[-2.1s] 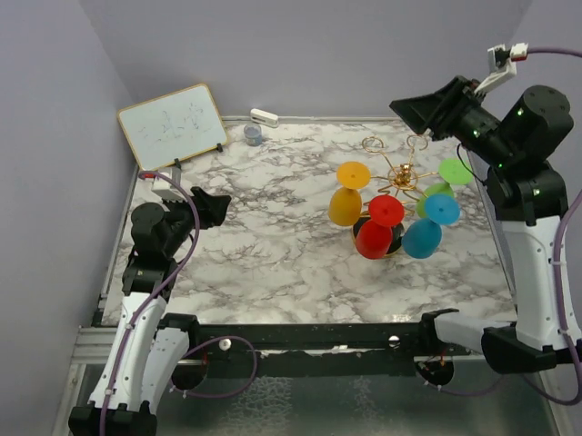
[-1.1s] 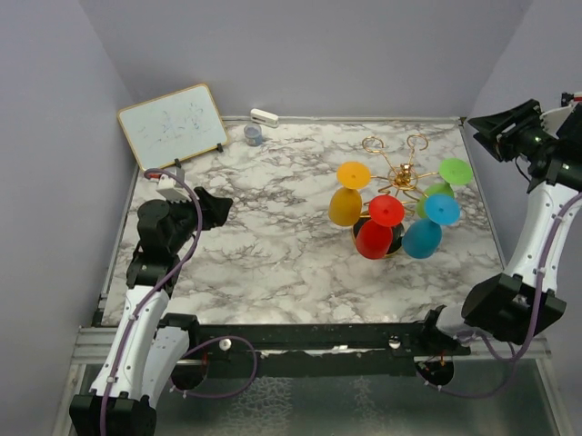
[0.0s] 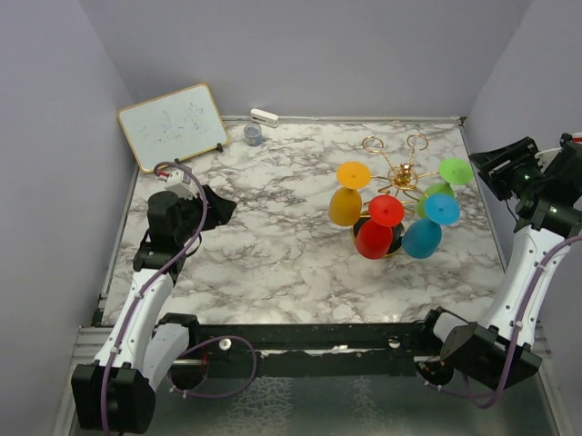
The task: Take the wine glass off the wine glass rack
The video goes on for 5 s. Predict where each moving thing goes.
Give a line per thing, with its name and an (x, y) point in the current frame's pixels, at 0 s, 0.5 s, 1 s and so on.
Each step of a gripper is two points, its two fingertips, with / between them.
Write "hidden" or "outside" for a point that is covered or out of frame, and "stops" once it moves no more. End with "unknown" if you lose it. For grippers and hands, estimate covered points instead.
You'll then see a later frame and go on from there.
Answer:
green wine glass: (441, 192) (441, 192) (446, 191) (456, 190) (442, 189) (438, 191) (451, 200) (484, 172) (456, 119) (400, 85) (340, 106)
robot's left gripper: (219, 205)/(234, 202) (222, 204)/(237, 201) (223, 204)/(237, 200) (224, 205)/(238, 201) (224, 205)/(238, 201) (225, 206)/(239, 202) (226, 206)/(240, 202) (227, 206)/(240, 202) (227, 205)/(240, 201) (220, 204)/(236, 200) (210, 217)/(230, 206)
robot's right gripper: (473, 157)/(481, 172) (461, 170)/(466, 182) (463, 173)/(465, 177) (467, 168)/(467, 169) (454, 167)/(454, 168) (450, 172)/(450, 173) (460, 181)/(461, 181) (495, 153)/(495, 154) (492, 91)/(493, 92) (401, 77)/(402, 77) (348, 111)/(349, 110)

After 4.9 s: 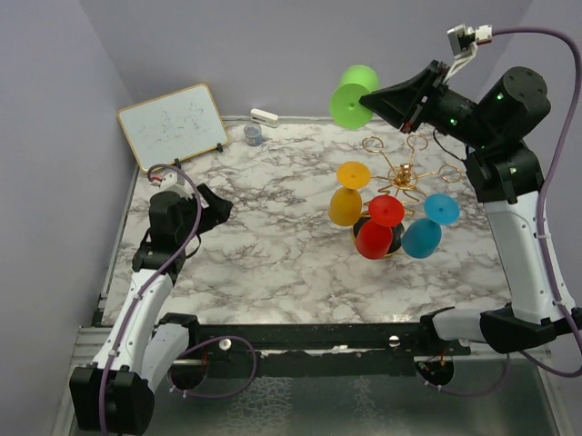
green wine glass: (356, 93) (295, 147) (273, 181) (269, 190) (265, 204) (263, 220) (257, 226) (251, 225) (252, 229) stops
robot's left gripper: (210, 211)/(230, 202) (194, 215)/(211, 205) (210, 239)/(218, 225) (231, 254)/(233, 237) (234, 253)/(236, 239) (238, 247)/(238, 247) (234, 248)/(234, 248) (222, 244)/(222, 243) (220, 247)/(220, 247) stops
robot's right gripper: (361, 97)/(362, 97) (295, 159)/(296, 158) (259, 223)/(260, 221) (254, 235)/(254, 234) (245, 259)/(246, 258) (243, 264)/(244, 262) (261, 271)/(269, 255) (297, 261)/(308, 243) (267, 185)/(284, 168) (264, 193)/(273, 180) (272, 215)/(279, 202)

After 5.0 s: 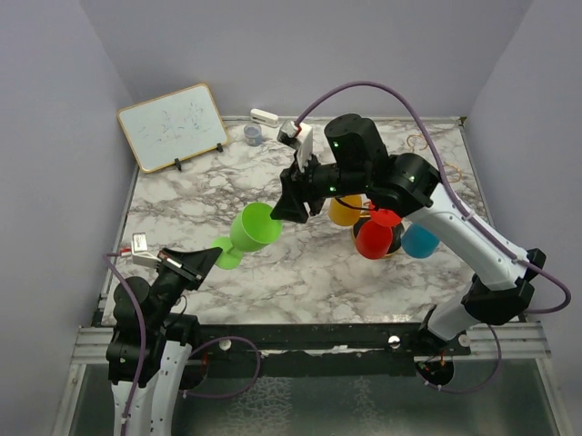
green wine glass: (252, 231) (252, 229) (250, 219) (234, 206) (217, 210) (215, 223) (214, 218) stops
robot's left gripper: (219, 248)/(220, 248) (220, 247)/(220, 247) (203, 254)/(211, 242) (160, 254)/(176, 241) (157, 244)/(176, 233) (156, 245)/(174, 233) (156, 245)/(174, 234) (157, 245)/(174, 234) (158, 244)/(175, 233) (161, 243)/(179, 232) (168, 236)/(187, 226)
robot's right gripper: (272, 215)/(279, 203) (261, 219)/(266, 211) (262, 209)/(263, 208) (236, 181)/(237, 180) (223, 207)/(224, 206) (222, 213)/(225, 211) (222, 212)/(228, 207) (251, 167)/(268, 156) (370, 101)/(402, 96) (466, 101)/(483, 109) (471, 148)/(483, 160)

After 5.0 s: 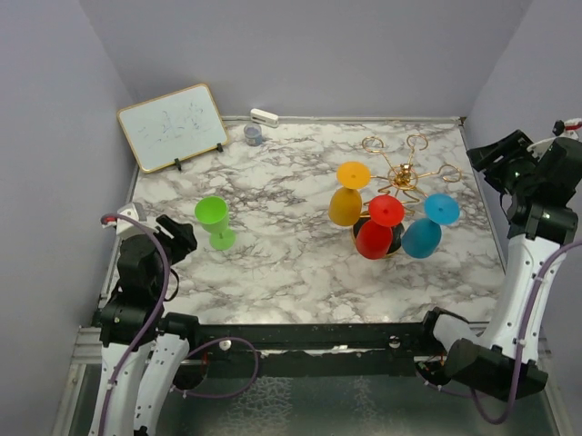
blue wine glass: (427, 230) (427, 230) (429, 235) (429, 232) (426, 230) (432, 227) (433, 224) (431, 219) (425, 211) (424, 215) (431, 224)
robot's right gripper: (471, 152)/(484, 164) (456, 179)/(469, 191) (447, 199)/(459, 210) (446, 204)/(456, 214) (448, 208)/(454, 214) (453, 206)/(454, 207) (450, 203)/(451, 204) (443, 195)/(444, 196) (439, 190)/(440, 191) (437, 195)/(438, 196) (443, 203)/(444, 204)

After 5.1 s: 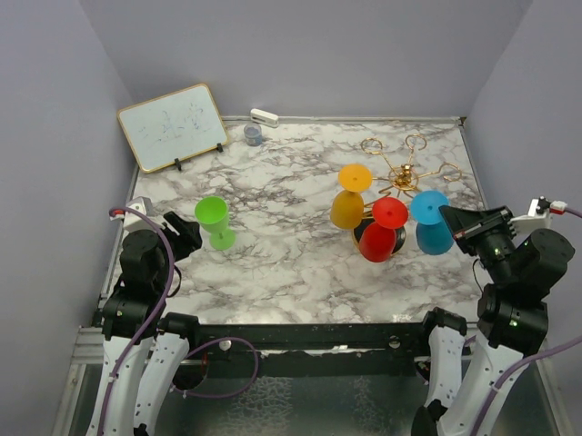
blue wine glass: (433, 226) (455, 219) (475, 190) (460, 113) (394, 93) (329, 122) (300, 176) (281, 199) (268, 210) (261, 215) (257, 225)
robot's left gripper: (176, 231)/(196, 222) (176, 231)/(196, 222) (177, 231)/(196, 223) (179, 231)/(198, 223) (179, 231)/(199, 223) (182, 214)/(202, 205) (217, 233)/(228, 224) (235, 252)/(240, 241) (238, 253)/(241, 242) (241, 253)/(243, 246) (242, 252)/(242, 252)
robot's right gripper: (445, 206)/(445, 206) (459, 209)/(459, 210) (476, 176)/(477, 177) (471, 101)/(472, 101) (413, 80)/(413, 80) (305, 136)/(305, 135) (273, 225)/(273, 224) (270, 253)/(271, 252) (255, 263)/(255, 261) (245, 268)/(246, 267) (252, 277)/(255, 272)

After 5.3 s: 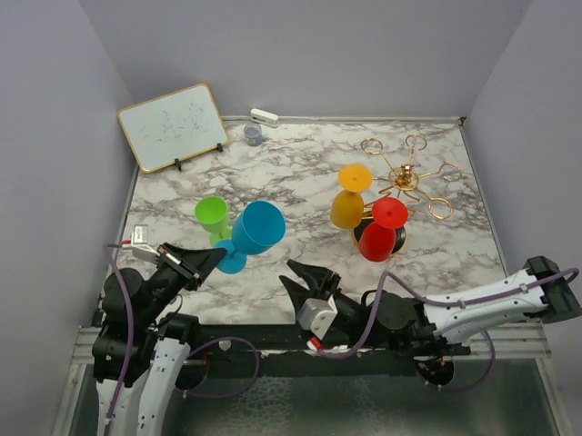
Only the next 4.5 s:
blue wine glass: (255, 232) (240, 236) (238, 238) (240, 238) (241, 237) (242, 237) (245, 222) (255, 187) (239, 172) (238, 176)
robot's left gripper: (224, 249)/(224, 249) (201, 257)/(201, 256) (199, 259)/(199, 259) (204, 257)/(204, 257) (205, 255)/(205, 255) (206, 255)/(206, 255) (199, 262)/(208, 253) (178, 260)/(191, 250) (161, 250)/(177, 239) (155, 247)/(171, 237)
robot's right gripper: (279, 274)/(286, 262) (293, 224)/(304, 211) (283, 131)/(293, 124) (272, 207)/(276, 196) (262, 217)/(266, 208) (253, 221)/(254, 219) (258, 209)/(258, 208) (273, 173)/(274, 172) (257, 160)/(258, 159) (251, 173)/(252, 172)

